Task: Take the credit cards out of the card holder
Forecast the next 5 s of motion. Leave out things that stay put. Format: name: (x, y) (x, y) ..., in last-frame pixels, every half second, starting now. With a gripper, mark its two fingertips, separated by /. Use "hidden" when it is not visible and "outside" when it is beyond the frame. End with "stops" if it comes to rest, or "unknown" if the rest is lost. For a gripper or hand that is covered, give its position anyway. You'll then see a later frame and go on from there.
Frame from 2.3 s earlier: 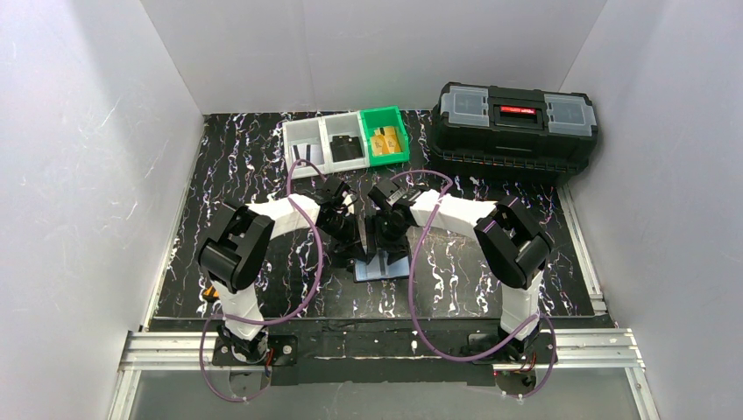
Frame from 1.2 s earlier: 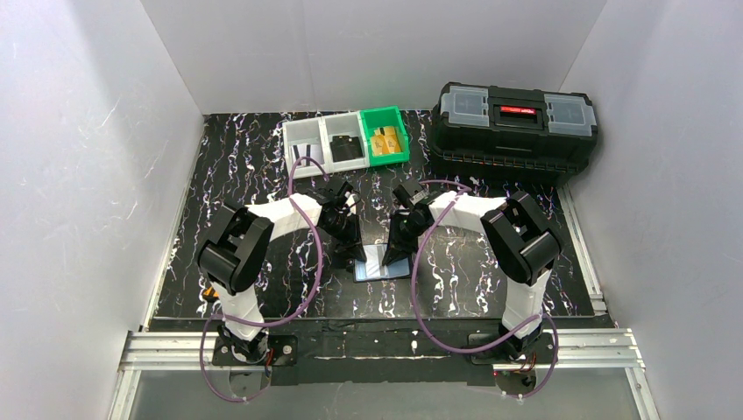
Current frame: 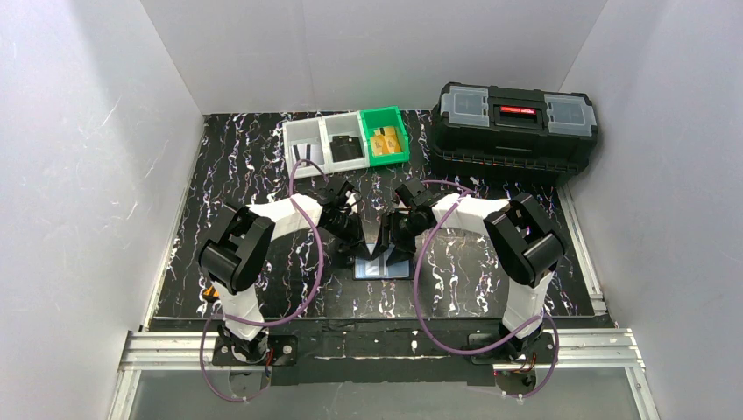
robot's left gripper: (371, 258)/(371, 258) (368, 258)/(368, 258) (357, 256)/(357, 256) (358, 260)/(358, 260) (358, 260)/(358, 260) (358, 261)/(358, 261) (351, 262)/(351, 262) (345, 260)/(345, 260) (346, 260)/(346, 260) (347, 260)/(347, 260) (354, 251)/(354, 251)

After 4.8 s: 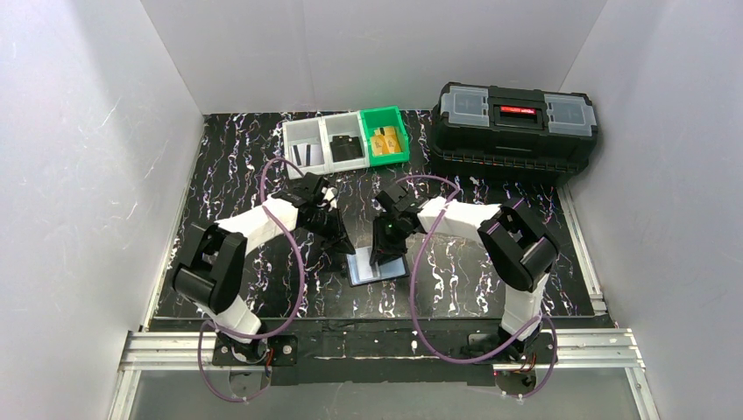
robot's left gripper: (355, 252)/(355, 252) (344, 255)/(344, 255) (332, 255)/(332, 255) (339, 256)/(339, 256) (351, 259)/(351, 259) (361, 260)/(361, 260) (370, 255)/(370, 255) (384, 257)/(384, 257) (360, 250)/(360, 250) (356, 259)/(356, 259) (359, 259)/(359, 259)
robot's right gripper: (370, 262)/(378, 264) (360, 260)/(382, 262) (355, 266)/(378, 263) (358, 265)/(377, 263) (359, 262)/(377, 263) (359, 259)/(378, 263) (362, 243)/(386, 250) (388, 251)/(412, 258) (378, 258)/(389, 262) (371, 260)/(378, 263) (371, 263)/(375, 265)

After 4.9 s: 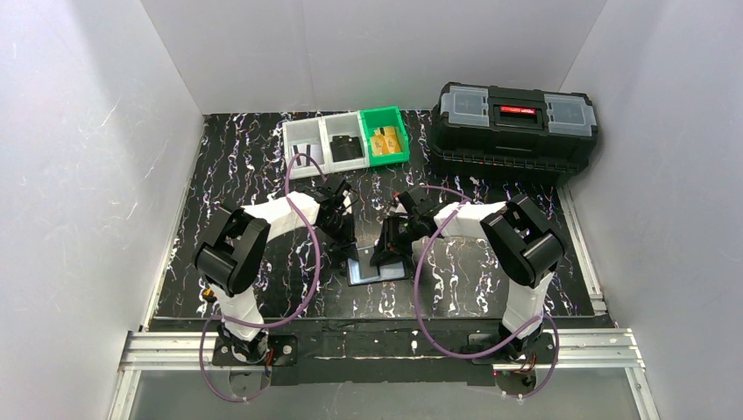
black credit card: (368, 263) (369, 263) (369, 263) (377, 262) (384, 254) (392, 243) (389, 230) (386, 221) (380, 204) (365, 172) (349, 147)
robot's left gripper: (358, 259)/(358, 259) (359, 259)/(359, 259) (359, 260)/(359, 260) (359, 260)/(359, 260) (358, 260)/(358, 260) (357, 255)/(359, 254) (367, 228)/(379, 224) (378, 223)/(384, 214) (386, 211)/(386, 211) (377, 196)/(377, 196) (348, 140)/(348, 140)
robot's right gripper: (370, 261)/(376, 264) (372, 264)/(376, 267) (374, 261)/(377, 264) (376, 262)/(376, 262) (387, 262)/(387, 262) (396, 258)/(396, 258) (401, 239)/(401, 239) (395, 218)/(395, 218) (394, 217)/(394, 217) (396, 203)/(410, 222) (411, 220)/(433, 236)

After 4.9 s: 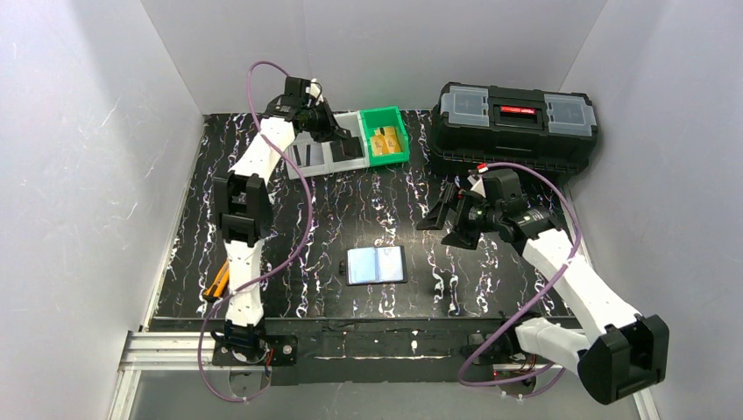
robot's left gripper: (346, 135)/(346, 135) (346, 129)/(346, 129) (337, 128)/(351, 122) (329, 118)/(352, 108) (321, 146)/(347, 136) (330, 219)/(359, 215) (317, 259)/(345, 255) (333, 264)/(351, 261) (339, 271)/(351, 270) (342, 272)/(350, 271) (348, 264)/(349, 264)
robot's right gripper: (418, 225)/(441, 240) (427, 233)/(451, 247) (429, 237)/(452, 252) (429, 237)/(453, 252) (425, 235)/(450, 249) (419, 233)/(444, 248) (413, 236)/(437, 250) (407, 241)/(431, 254) (396, 253)/(421, 265) (387, 255)/(409, 268) (381, 255)/(402, 269)

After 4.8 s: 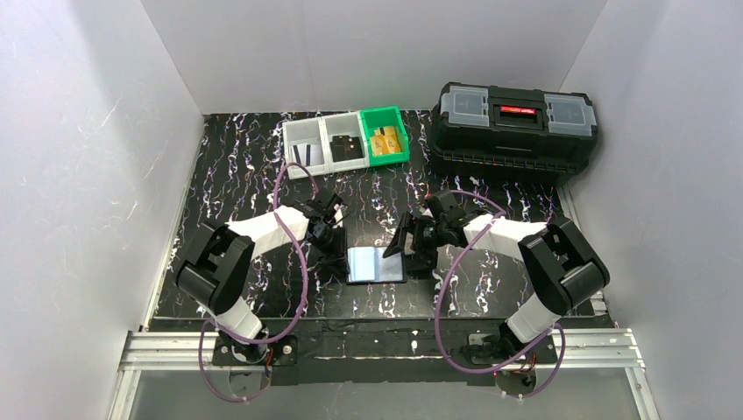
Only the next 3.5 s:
robot's left gripper: (344, 272)/(349, 272) (352, 258)/(352, 258) (370, 255)/(372, 255) (382, 256)/(392, 256) (392, 261)/(415, 262) (393, 260)/(421, 260) (352, 198)/(380, 195) (324, 193)/(355, 192)
robot's right gripper: (384, 255)/(406, 269) (381, 255)/(401, 270) (385, 247)/(407, 263) (409, 236)/(432, 253) (423, 241)/(448, 258) (425, 241)/(452, 258) (422, 216)/(449, 231) (422, 203)/(450, 217)

